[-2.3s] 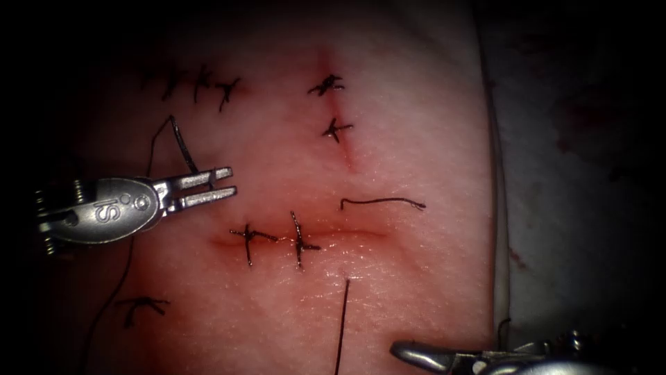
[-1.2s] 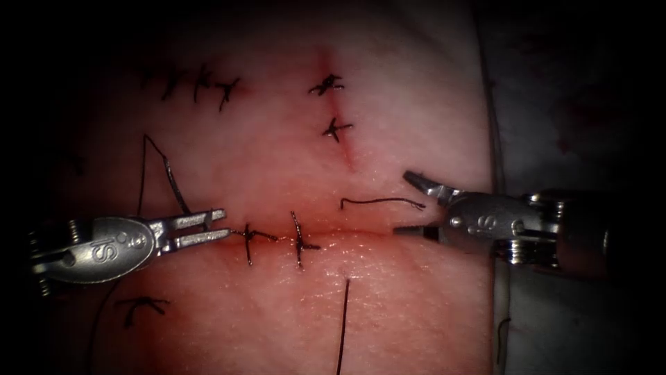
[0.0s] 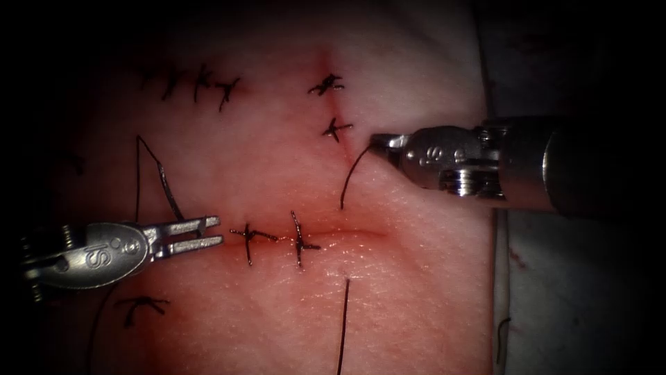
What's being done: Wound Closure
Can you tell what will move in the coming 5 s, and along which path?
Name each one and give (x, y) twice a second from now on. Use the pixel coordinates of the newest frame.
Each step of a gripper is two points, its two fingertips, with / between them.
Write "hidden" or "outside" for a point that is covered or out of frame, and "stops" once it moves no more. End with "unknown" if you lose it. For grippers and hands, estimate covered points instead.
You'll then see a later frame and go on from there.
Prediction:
curved suture needle: (177, 210) (190, 187) (217, 145) (281, 149) stops
black suture thread: (219, 261) (219, 257) (223, 251) (225, 252) (225, 250) (225, 250) (225, 250) (225, 250) (228, 250) stops
left gripper: (220, 220)/(223, 240) (230, 194)/(234, 212) (256, 151)/(260, 167) (266, 124)/(279, 173) (261, 181)/(268, 251) (330, 321)/(316, 366) (368, 344)/(368, 349) outside (378, 345)/(379, 354) stops
right gripper: (373, 138)/(371, 145) (358, 113)/(357, 120) (364, 83)/(361, 131) (449, 58)/(446, 121) (455, 121)/(449, 182) (469, 230)/(459, 290) (456, 273)/(445, 331) (416, 278)/(406, 337) (340, 264)/(336, 322) (315, 274)/(312, 294) (336, 242)/(334, 252)

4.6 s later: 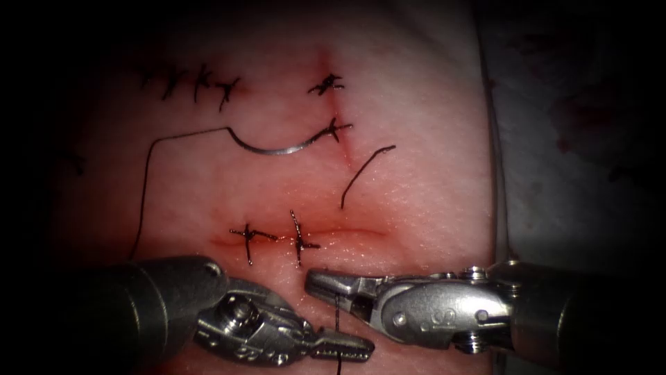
black suture thread: (228, 250) (235, 250) (240, 250) (240, 250) (239, 250) (226, 254) (209, 251) (210, 247) (216, 241) (224, 245) (236, 254)
left gripper: (373, 345)/(371, 355) (378, 341)/(377, 349) (380, 339)/(379, 345) (358, 356)/(357, 360) (334, 370)/(332, 374) (277, 340)/(274, 351) (220, 312)/(218, 326) (238, 289)/(236, 302) (291, 236)/(290, 248) (314, 244)/(313, 255) (340, 280)/(338, 291)
right gripper: (308, 276)/(306, 286) (346, 229)/(344, 239) (376, 190)/(373, 199) (377, 187)/(374, 197) (378, 189)/(375, 198) (372, 239)/(368, 254) (428, 250)/(412, 320) (350, 203)/(350, 217) (296, 247)/(297, 260) (294, 232)/(294, 245) (295, 197)/(287, 232)

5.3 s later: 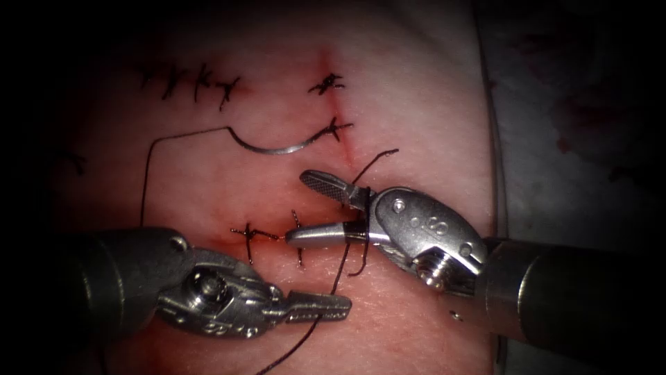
black suture thread: (241, 257) (233, 245) (228, 240) (228, 241) (232, 245) (236, 248) (240, 250) (246, 248) (252, 245) (248, 249) (245, 232)
left gripper: (351, 302)/(348, 314) (351, 231)/(347, 245) (342, 202)/(338, 215) (332, 205)/(328, 216) (336, 223)/(333, 233) (340, 242)/(337, 249) (346, 251)/(344, 258) (358, 223)/(356, 233) (369, 196)/(367, 208) (347, 214)/(344, 224) (332, 155)/(330, 168)
right gripper: (302, 176)/(286, 239) (307, 195)/(292, 264) (301, 232)/(293, 277) (293, 265)/(292, 277) (309, 241)/(302, 263) (324, 216)/(312, 249) (338, 192)/(321, 231) (347, 167)/(326, 199) (356, 143)/(330, 167) (359, 160)/(354, 167) (353, 246)/(347, 253)

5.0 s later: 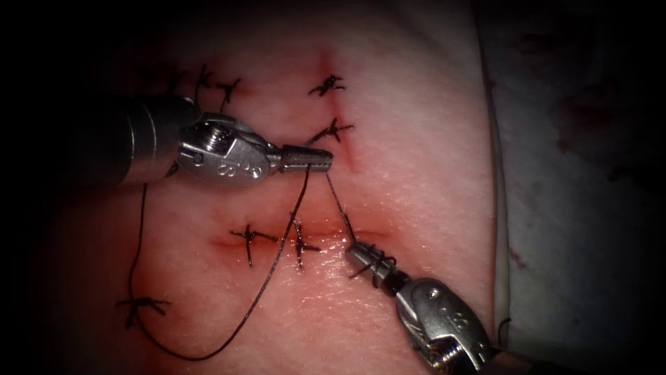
black suture thread: (245, 232) (257, 198) (267, 168) (270, 156) (273, 159) (266, 169) (237, 193) (218, 214) (211, 228) (204, 240) (204, 243)
left gripper: (332, 155)/(330, 168) (339, 82)/(338, 94) (346, 24)/(344, 34) outside outside (346, 9)/(345, 18) (316, 103)/(312, 114) (292, 180)/(286, 197) (292, 212)/(286, 228) (298, 235)/(293, 249) (310, 234)/(304, 248)
right gripper: (353, 246)/(347, 253) (355, 264)/(347, 272) (354, 279)/(345, 287) (347, 282)/(336, 290) (354, 292)/(344, 299) (345, 317)/(321, 341) (371, 300)/(330, 356) (339, 269)/(326, 287) (304, 224)/(300, 234) (273, 177)/(270, 188) (270, 164)/(268, 176)

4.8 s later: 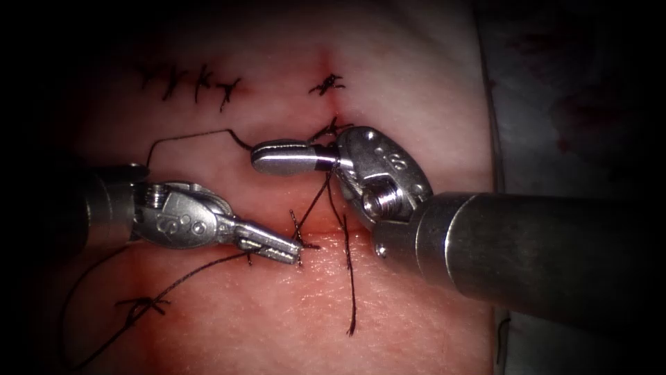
black suture thread: (201, 248) (207, 239) (209, 243) (210, 250) (206, 254) (201, 261) (204, 263) (213, 265) (221, 260) (210, 260) (202, 243)
left gripper: (302, 249)/(297, 261) (318, 219)/(312, 233) (320, 216)/(314, 229) (314, 228)/(309, 241) (303, 241)/(299, 253) (295, 287)/(290, 299) (291, 329)/(286, 341) outside outside outside (310, 231)/(304, 254)
right gripper: (255, 148)/(252, 160) (289, 198)/(290, 209) (308, 278)/(324, 295) (317, 319)/(366, 359) (329, 317)/(360, 341) (336, 304)/(343, 310) (344, 250)/(351, 257) (351, 201)/(357, 209) (331, 179)/(336, 186) (318, 132)/(327, 185) (308, 160)/(309, 182)

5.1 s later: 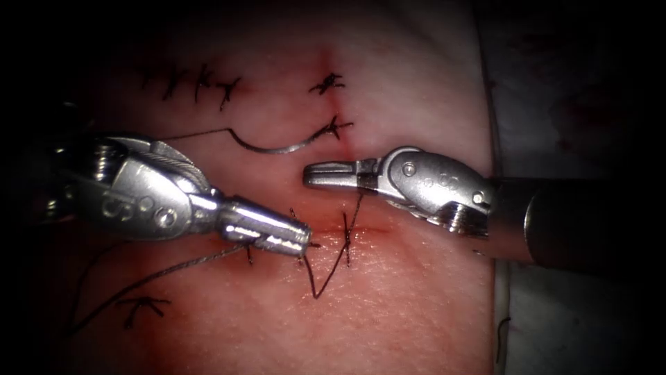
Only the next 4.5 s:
black suture thread: (201, 239) (213, 223) (218, 218) (213, 232) (219, 245) (223, 247) (225, 246) (227, 246) (231, 233) (233, 223)
left gripper: (310, 231)/(304, 254) (330, 182)/(325, 200) (337, 167)/(333, 182) (330, 206)/(325, 218) (336, 236)/(332, 248) (349, 239)/(346, 251) (355, 232)/(352, 245) (353, 234)/(350, 245) (341, 198)/(338, 210) (332, 171)/(329, 182)
right gripper: (306, 169)/(305, 181) (283, 216)/(282, 227) (282, 225)/(279, 236) (308, 187)/(301, 198) (344, 174)/(336, 182) (382, 168)/(351, 184) (379, 166)/(334, 188) (375, 164)/(335, 182) (363, 178)/(341, 190) (353, 190)/(344, 197)

